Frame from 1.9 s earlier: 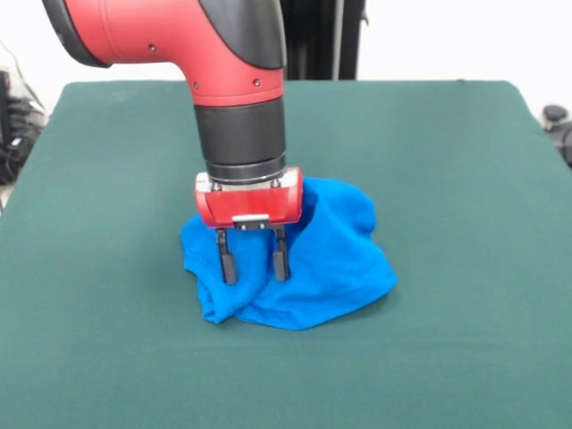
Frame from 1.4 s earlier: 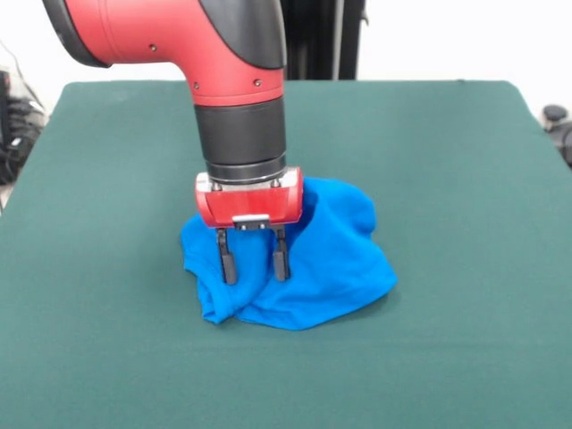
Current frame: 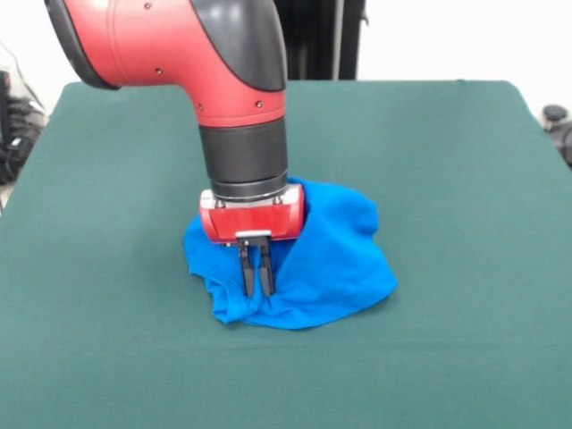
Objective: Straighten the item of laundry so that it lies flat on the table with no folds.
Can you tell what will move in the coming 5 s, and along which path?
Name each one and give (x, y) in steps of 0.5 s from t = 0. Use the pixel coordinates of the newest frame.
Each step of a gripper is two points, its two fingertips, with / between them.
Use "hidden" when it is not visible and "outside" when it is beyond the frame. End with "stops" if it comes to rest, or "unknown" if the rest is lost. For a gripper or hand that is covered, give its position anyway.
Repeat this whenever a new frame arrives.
blue T-shirt: (291, 257) (291, 257) (292, 257) (287, 248) (276, 247) (273, 248) (259, 294) (256, 306) stops
gripper: (269, 293)/(255, 294) (262, 295)/(262, 295) (261, 292)/(261, 292) (244, 265)/(244, 265) (227, 247)/(227, 247) (228, 249)/(228, 249) (246, 248)/(200, 249) (248, 248)/(201, 249) (248, 249)/(201, 249) (229, 247)/(182, 248) (187, 226)/(142, 226)

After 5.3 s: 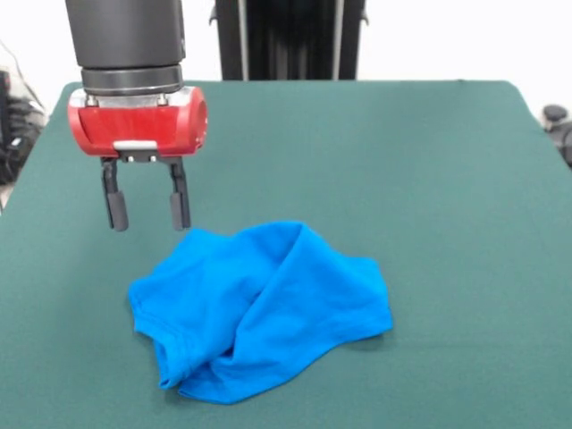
gripper: (176, 225)/(131, 225) (174, 234)/(128, 234) (199, 258)/(153, 258) (226, 272)/(184, 274) (238, 281)/(199, 283) (220, 277)/(181, 279) (193, 277)/(155, 278) (194, 279)/(155, 280) (225, 291)/(183, 293) (226, 297)/(182, 300) (193, 302)/(147, 304)

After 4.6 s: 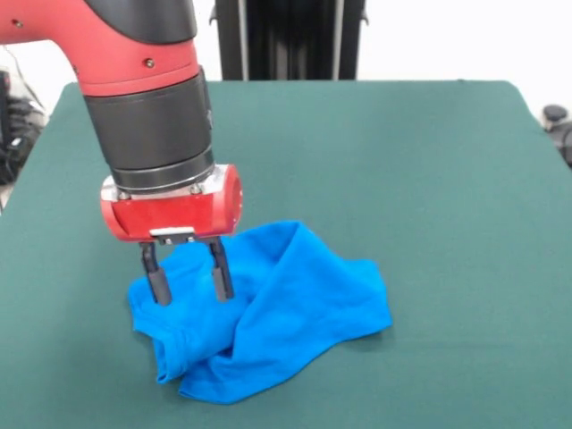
gripper: (222, 298)/(177, 300) (191, 303)/(145, 304) (188, 316)/(143, 317) (202, 323)/(160, 323) (216, 327)/(175, 328) (226, 332)/(185, 334) (218, 340)/(178, 341) (200, 338)/(169, 339) (195, 343)/(195, 343) (195, 341)/(195, 341) (189, 308)/(189, 308)

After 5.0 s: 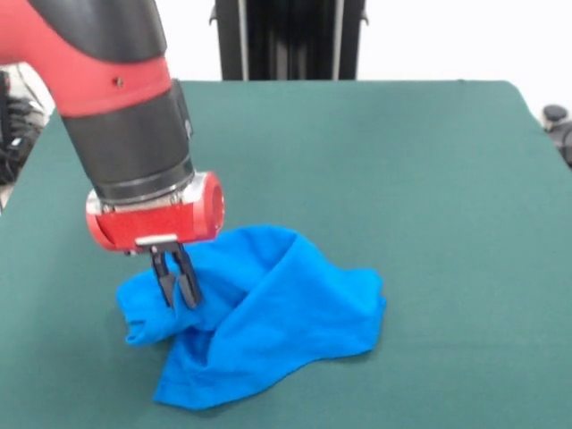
blue T-shirt: (251, 309) (233, 301) (220, 280) (215, 200) (252, 183) (262, 164) (311, 122) (420, 61) (463, 68) (432, 62) (370, 56)
gripper: (190, 309)/(190, 309) (179, 268)/(179, 268) (190, 219)/(190, 219) (203, 125)/(203, 125) (233, 74)/(233, 74) (244, 59)/(244, 59) outside outside outside outside outside

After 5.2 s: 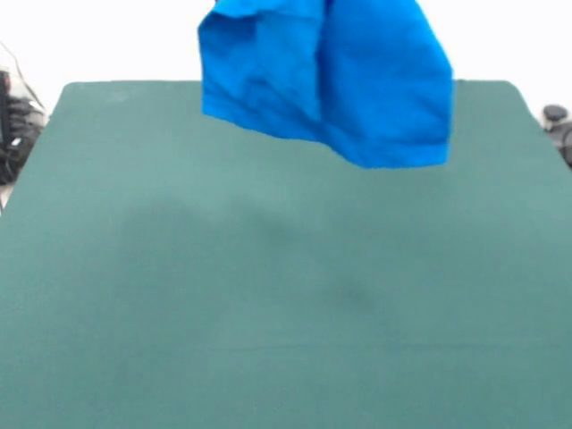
blue T-shirt: (332, 55) (298, 63) (292, 191) (291, 217) stops
gripper: outside outside outside outside outside outside (309, 32)/(269, 27) (306, 70)/(266, 64) (284, 108)/(246, 102) (274, 138)/(235, 131) (275, 147)/(234, 140)

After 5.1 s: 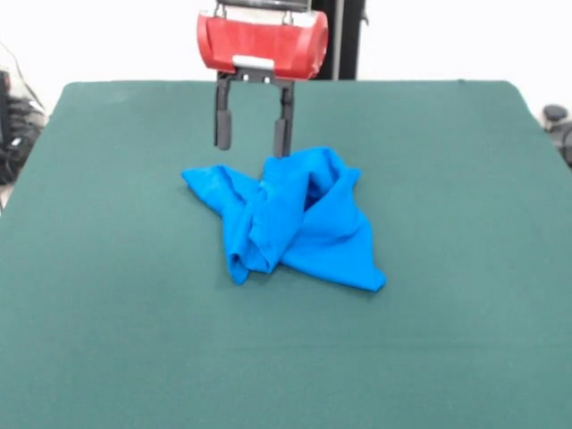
gripper: (274, 153)/(232, 146) (270, 189)/(228, 183) (264, 222)/(221, 217) (287, 246)/(244, 242) (291, 260)/(250, 256) (292, 258)/(251, 255) (206, 169)/(163, 167) (172, 134)/(127, 131) (199, 135)/(153, 134) (216, 137)/(170, 137) (246, 140)/(199, 140)

